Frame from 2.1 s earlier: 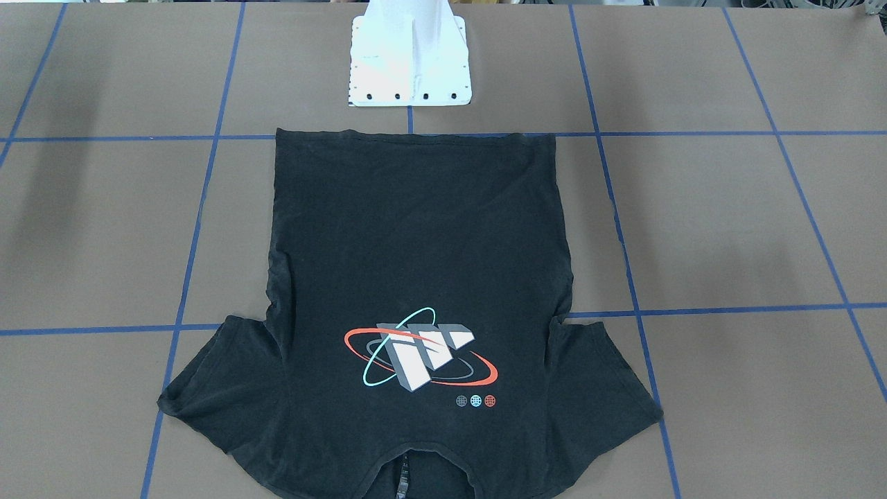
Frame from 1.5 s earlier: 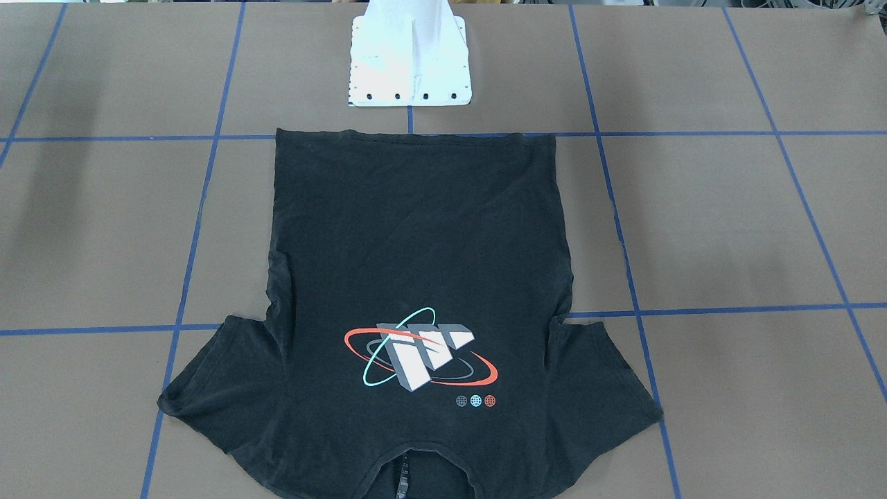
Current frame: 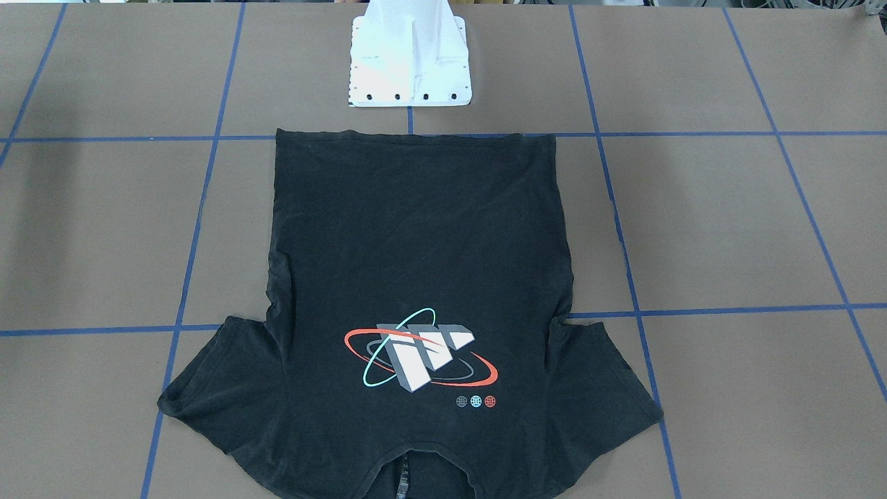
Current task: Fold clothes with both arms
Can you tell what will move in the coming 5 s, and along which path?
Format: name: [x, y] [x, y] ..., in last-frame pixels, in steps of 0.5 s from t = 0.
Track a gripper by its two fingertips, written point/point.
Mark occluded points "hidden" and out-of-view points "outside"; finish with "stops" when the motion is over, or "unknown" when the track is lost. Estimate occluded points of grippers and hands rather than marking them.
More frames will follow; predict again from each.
robot's left gripper: outside outside [881, 252]/[811, 219] [866, 254]/[798, 221] [863, 254]/[795, 221] [863, 254]/[795, 221] [863, 254]/[796, 221] [863, 254]/[796, 222] [863, 255]/[796, 222] [864, 256]/[796, 225] [867, 262]/[799, 232]
robot's right gripper: outside outside [64, 321]/outside [169, 378]/[117, 385] [188, 388]/[142, 393] [192, 397]/[165, 401] [179, 403]/[178, 403] [189, 403]/[189, 404] [262, 406]/[261, 406] [331, 417]/[331, 417] [362, 416]/[359, 416]

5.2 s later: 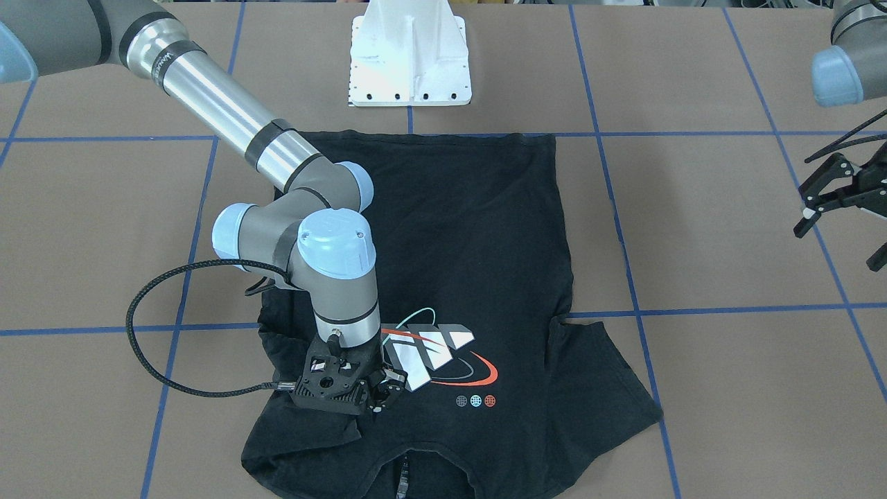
robot's left gripper: [867, 267]/[799, 237] [854, 310]/[785, 286] [769, 376]/[709, 367] [714, 413]/[661, 410] [691, 416]/[644, 416] [675, 417]/[639, 417] [670, 417]/[641, 417] [661, 418]/[647, 418] [652, 419]/[651, 419] [623, 413]/[623, 413] [543, 398]/[543, 398]
robot's right gripper: [370, 417]/[358, 415] [387, 421]/[331, 414] [287, 379]/[225, 379] [186, 331]/[123, 338] [167, 327]/[103, 335] stops

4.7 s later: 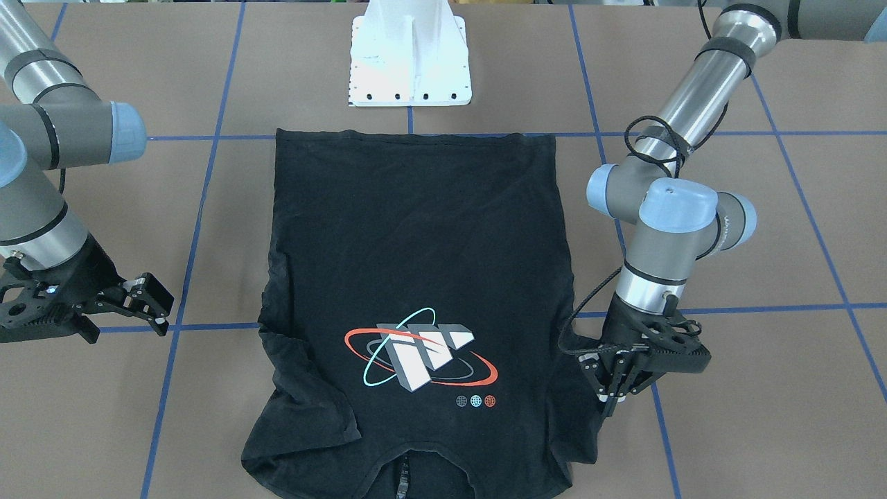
robot's left gripper: [605, 412]/[604, 412] [509, 385]/[509, 385] [470, 382]/[470, 382] [478, 393]/[476, 393] [494, 375]/[447, 371] [533, 293]/[478, 278] [573, 217]/[525, 200] [563, 172]/[520, 161] [556, 146]/[516, 138] [562, 145]/[525, 138] [556, 141]/[525, 136]
robot's right gripper: [164, 331]/[100, 338] [164, 331]/[100, 338] [164, 331]/[100, 338] [165, 332]/[101, 339] [172, 326]/[110, 330] [217, 261]/[162, 263] [250, 174]/[202, 176] [264, 141]/[218, 142] [269, 135]/[223, 137] stops

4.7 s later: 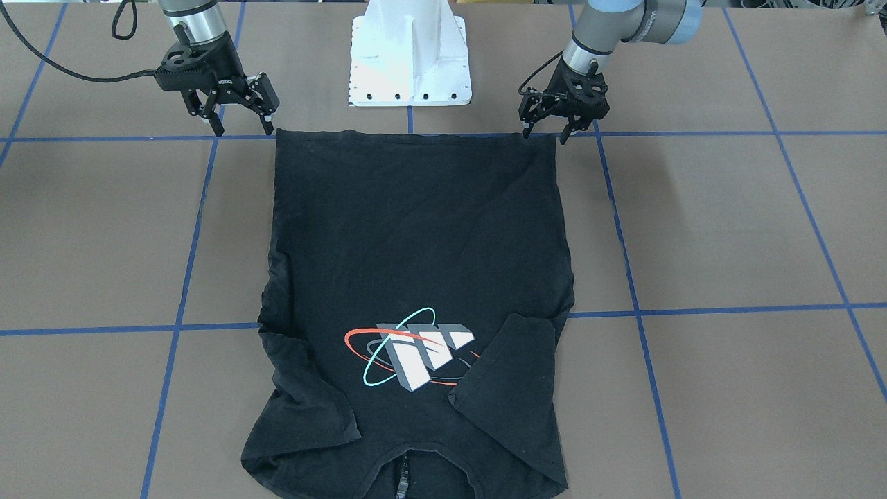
robot's left gripper: [559, 144]/[525, 137] [556, 141]/[528, 136] [556, 141]/[532, 138] [553, 142]/[537, 140] [545, 141]/[541, 140] [541, 137]/[540, 137] stops
robot's right gripper: [269, 134]/[224, 136] [270, 134]/[224, 136] [270, 134]/[224, 136] [269, 134]/[224, 136] [269, 134]/[224, 136] [271, 133]/[226, 134] [279, 134]/[235, 134] [288, 132]/[249, 130] [291, 136]/[264, 134] [292, 138]/[272, 136] [291, 136]/[277, 135]

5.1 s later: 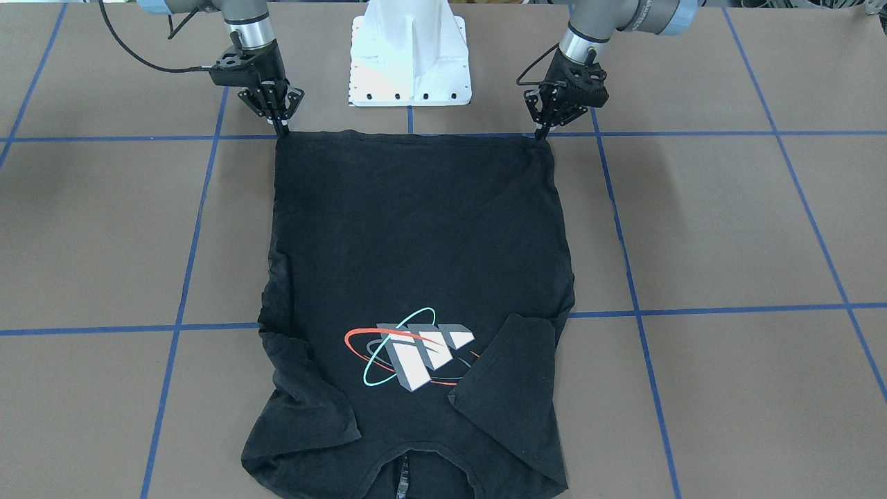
black printed T-shirt: [414, 322] [414, 321] [414, 290] [414, 240] [413, 191] [411, 183] [409, 200] [408, 220] [408, 241] [407, 256] [406, 263]
robot's left gripper: [538, 140]/[537, 140] [538, 140]/[537, 139] [539, 120]/[538, 120] [557, 77]/[556, 77] [567, 17]/[566, 17] [559, 5]/[558, 4] [542, 90]/[540, 89] [554, 149]/[553, 149] [573, 187]/[572, 187] [560, 250]/[559, 250] [560, 288]/[558, 288]
robot's right gripper: [288, 136]/[280, 136] [286, 134]/[285, 134] [286, 118]/[285, 118] [277, 80]/[276, 80] outside outside [270, 26]/[268, 26] [271, 72]/[270, 73] [261, 114]/[260, 114] [259, 172]/[257, 171] [243, 229]/[241, 229]

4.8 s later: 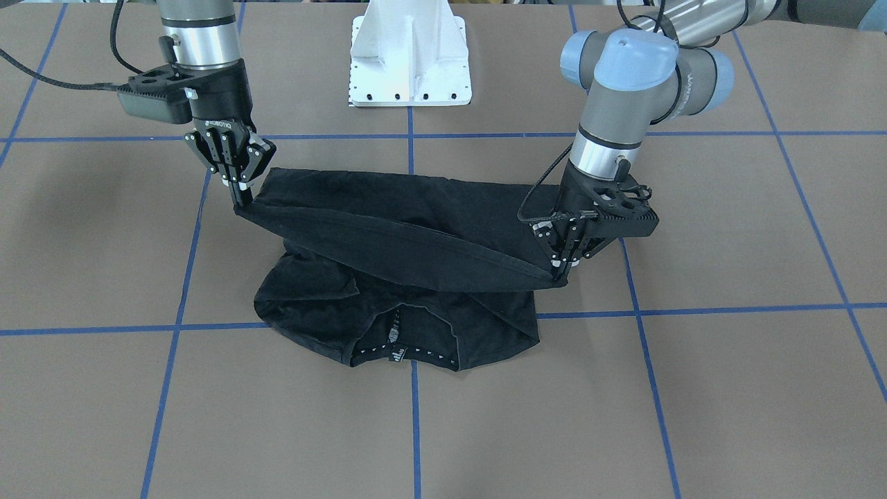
black printed T-shirt: [406, 261] [407, 267] [407, 274] [408, 278] stops
robot's left gripper: [558, 277]/[557, 277] [561, 312]/[560, 312] [566, 342]/[564, 342] [576, 358]/[575, 358] [590, 364]/[570, 361] [623, 333]/[569, 317] [633, 253]/[586, 233] [592, 212]/[552, 195] [567, 203]/[532, 190] [564, 204]/[533, 192] [559, 205]/[532, 194]
robot's right gripper: [246, 204]/[244, 204] [231, 276]/[230, 276] [228, 323]/[227, 322] [226, 330]/[225, 329] [240, 326]/[225, 321] [255, 313]/[202, 303] [252, 287]/[196, 280] stops

